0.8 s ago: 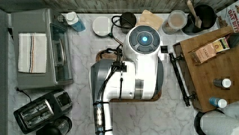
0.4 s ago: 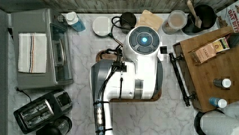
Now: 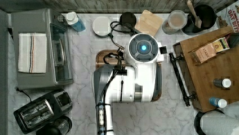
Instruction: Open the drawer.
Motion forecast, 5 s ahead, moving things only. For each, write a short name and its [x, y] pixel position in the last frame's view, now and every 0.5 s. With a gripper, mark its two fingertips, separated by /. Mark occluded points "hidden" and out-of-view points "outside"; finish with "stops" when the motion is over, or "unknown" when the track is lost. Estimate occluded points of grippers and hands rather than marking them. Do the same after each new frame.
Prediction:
wooden drawer with black handle: [207, 72] [207, 72] [207, 72] [207, 72] [207, 72] [207, 72] [207, 72] [207, 72] [207, 72] [198, 74] [188, 78]
gripper: [142, 67]/[126, 56] [146, 76]/[128, 76] [164, 69]/[145, 71] [175, 69]/[157, 73] [177, 74]/[161, 80] [187, 80]/[171, 84] [188, 79]/[172, 81] [183, 77]/[168, 80] [182, 78]/[167, 83] [173, 80]/[159, 86] [162, 83]/[147, 87]

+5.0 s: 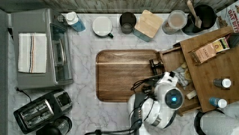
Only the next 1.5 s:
wooden drawer with black handle: [188, 78] [179, 81] [173, 83] [173, 83]
gripper: [162, 83]/[147, 87] [147, 88]/[132, 92] stops

